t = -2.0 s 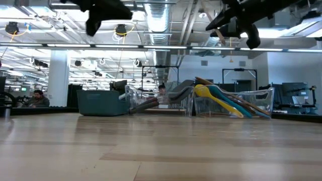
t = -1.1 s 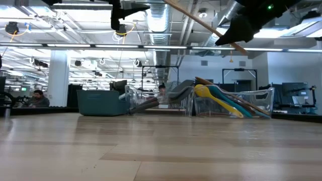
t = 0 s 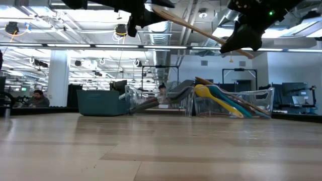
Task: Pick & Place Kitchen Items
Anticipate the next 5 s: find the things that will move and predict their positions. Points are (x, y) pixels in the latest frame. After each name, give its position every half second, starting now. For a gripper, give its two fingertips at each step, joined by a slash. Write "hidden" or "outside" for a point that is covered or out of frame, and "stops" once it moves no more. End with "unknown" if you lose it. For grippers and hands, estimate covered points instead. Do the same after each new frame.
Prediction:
wooden slotted spoon: (199, 31) (199, 31) (195, 34) (193, 31) (196, 36) (216, 48) (224, 72) (228, 88) (225, 91) (223, 94) (223, 94)
robot's left gripper: (168, 18)/(174, 7) (169, 16)/(170, 15) (171, 15)/(171, 15) (168, 12)/(169, 12) (172, 17)/(172, 17) (191, 35)/(191, 35) (199, 57)/(199, 57) (201, 64)/(201, 63) (195, 70)/(201, 65) (191, 56)/(196, 51) outside
robot's right gripper: (221, 51)/(221, 49) (221, 51)/(221, 49) (220, 54)/(222, 47) (232, 26)/(235, 24) outside outside outside outside outside outside outside

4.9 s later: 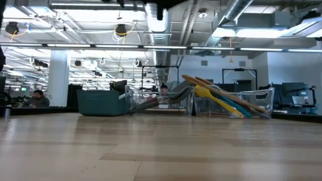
robot's left gripper: outside outside outside outside outside outside outside (73, 4)/(73, 4) (87, 42)/(87, 42) (88, 48)/(88, 48) (88, 48)/(88, 48)
robot's right gripper: outside outside outside outside outside outside outside (268, 6)/(268, 6) (250, 44)/(250, 44) (252, 47)/(252, 47) (252, 48)/(252, 48)

